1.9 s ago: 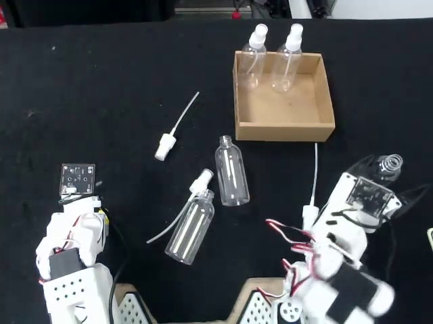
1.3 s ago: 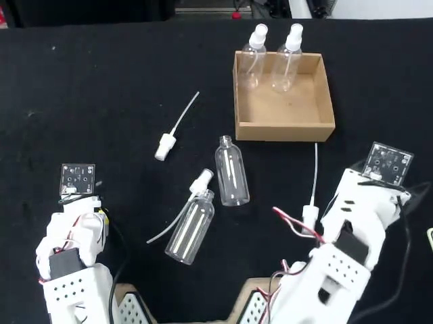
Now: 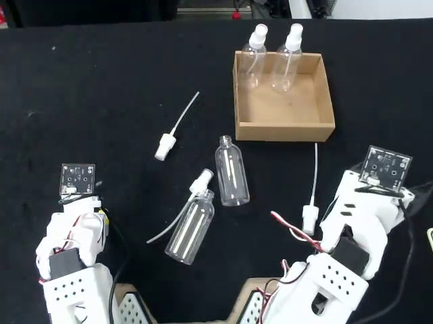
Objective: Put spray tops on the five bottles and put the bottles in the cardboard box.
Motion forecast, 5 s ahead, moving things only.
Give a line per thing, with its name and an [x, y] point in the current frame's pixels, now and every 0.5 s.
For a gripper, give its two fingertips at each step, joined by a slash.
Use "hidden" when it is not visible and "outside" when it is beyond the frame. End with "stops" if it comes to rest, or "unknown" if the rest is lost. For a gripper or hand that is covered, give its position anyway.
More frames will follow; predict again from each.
right gripper: [369, 161]/[432, 183] [368, 161]/[428, 184] [368, 161]/[424, 184] [367, 160]/[419, 184] [364, 161]/[414, 184] [361, 164]/[411, 187] [365, 159]/[415, 182] stops

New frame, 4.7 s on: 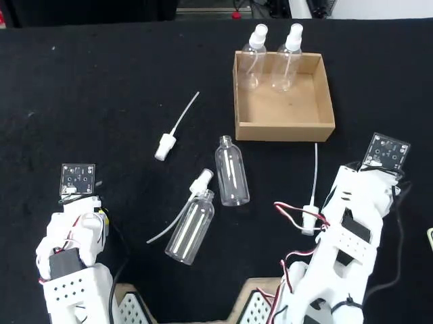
clear plastic bottle: hidden hidden hidden hidden hidden hidden hidden [349, 171] [325, 167] [295, 161] [266, 155]
left gripper: [91, 206]/[103, 208] [91, 206]/[103, 208] [91, 206]/[103, 208] [91, 206]/[103, 208] [91, 206]/[103, 208] [91, 206]/[103, 208] [91, 206]/[103, 208] [91, 206]/[103, 208] [90, 205]/[102, 207] [85, 200]/[98, 202] [80, 194]/[93, 197]
right gripper: [362, 161]/[411, 182] [363, 160]/[413, 180] [365, 158]/[414, 179] [364, 158]/[411, 177] [367, 152]/[408, 170] [367, 158]/[404, 173] [361, 165]/[396, 177] [337, 164]/[372, 172] [311, 164]/[346, 165] [282, 162]/[315, 159] [252, 161]/[285, 152]

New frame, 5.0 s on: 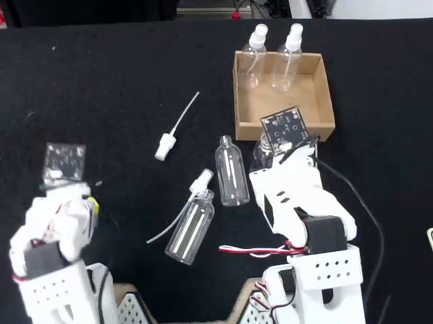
clear plastic bottle: [266, 155] [277, 156] [289, 157] stops
white spray top with tube: [187, 202] [187, 202] [187, 202] [187, 202] [187, 202] [184, 202] [181, 202] [178, 202] [168, 199] stops
left gripper: [80, 194]/[93, 197] [134, 186]/[156, 195] [188, 177]/[218, 192] [191, 177]/[221, 192] [192, 170]/[221, 183] [188, 168]/[215, 180] [191, 175]/[209, 184] [181, 170]/[194, 176] [145, 144]/[169, 153] [173, 171]/[197, 182] [174, 177]/[196, 187]
right gripper: [252, 161]/[285, 152] [264, 161]/[296, 154] [275, 161]/[306, 157] stops

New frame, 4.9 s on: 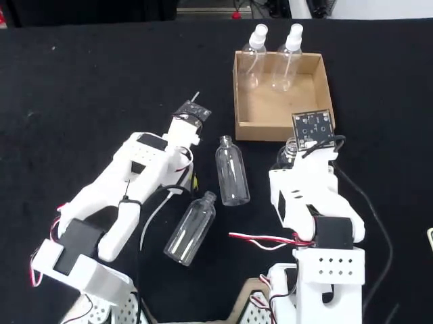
clear plastic bottle: [288, 159] [288, 159] [288, 159] [284, 159] [278, 162] [263, 165] [262, 165] [263, 165] [264, 165] [265, 165] hidden
white spray top with tube: [168, 199] [168, 199] [163, 192] [132, 176] [150, 139] [192, 116] [233, 103] [250, 95] [256, 98] [262, 105] [271, 140]
left gripper: [173, 177]/[197, 188] [175, 178]/[193, 187] [173, 168]/[189, 175] [139, 141]/[156, 147] [144, 108]/[167, 110] [183, 85]/[210, 90] [224, 72]/[253, 81] [241, 64]/[269, 72] [249, 69]/[276, 76] [250, 73]/[276, 80] [203, 78]/[238, 84]
right gripper: [274, 164]/[306, 159] [274, 164]/[306, 159] [274, 164]/[306, 159] [271, 164]/[303, 159] [263, 163]/[297, 154] [251, 166]/[282, 155] stops

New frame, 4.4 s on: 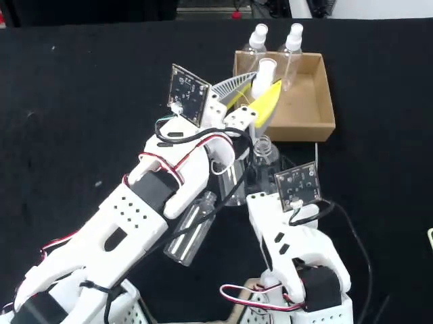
clear plastic bottle: [265, 165] hidden hidden hidden hidden [295, 226] stops
clear plastic bottle: [231, 173] [227, 175] [223, 176] [224, 176] [226, 176] stops
white spray top with tube: [261, 100] [270, 135] [278, 170] [281, 177] [282, 177] [283, 178] [283, 178] [283, 178] hidden hidden hidden
white spray top with tube: [312, 198] [313, 198] [313, 198] [317, 197] [323, 196] [328, 196] hidden hidden hidden hidden hidden
left gripper: [256, 73]/[281, 80] [210, 77]/[243, 83] [163, 82]/[204, 87] [144, 99]/[185, 102] [133, 119]/[170, 121] [122, 140]/[156, 139] [129, 148]/[162, 149] [137, 156]/[169, 158] [140, 158]/[172, 160] stops
right gripper: [250, 167]/[281, 155] [250, 166]/[280, 156] [251, 165]/[278, 156] [267, 172]/[295, 165] [286, 180]/[315, 176] [306, 189]/[336, 187] [293, 199]/[324, 197] [280, 210]/[313, 207] [278, 214]/[310, 211] [279, 218]/[311, 215] [278, 221]/[310, 217]

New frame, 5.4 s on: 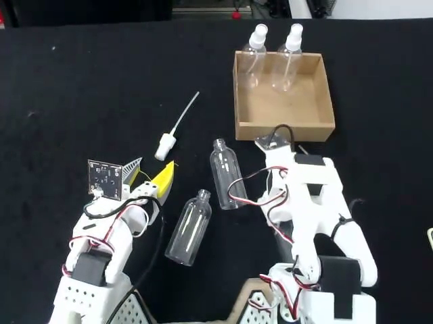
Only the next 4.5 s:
clear plastic bottle: [289, 227] [288, 217] [298, 208] hidden hidden hidden hidden hidden hidden hidden
white spray top with tube: [277, 178] [275, 173] [272, 155] [269, 180] stops
white spray top with tube: [173, 132] [173, 132] [173, 132] [173, 132] [173, 132] [173, 132] [173, 132] [173, 132] [173, 131] [164, 129]
left gripper: [142, 157]/[174, 161] [142, 157]/[174, 161] [142, 157]/[174, 161] [141, 158]/[174, 162] [125, 146]/[162, 146] [130, 140]/[159, 145] [139, 145]/[165, 152] [148, 145]/[174, 153] [155, 143]/[176, 152] [151, 142]/[164, 149]
right gripper: [274, 225]/[304, 221] [273, 213]/[303, 209] [282, 200]/[313, 196] [345, 182]/[376, 189] [362, 167]/[394, 176] [365, 165]/[397, 175] [362, 167]/[394, 176] [360, 169]/[392, 178] stops

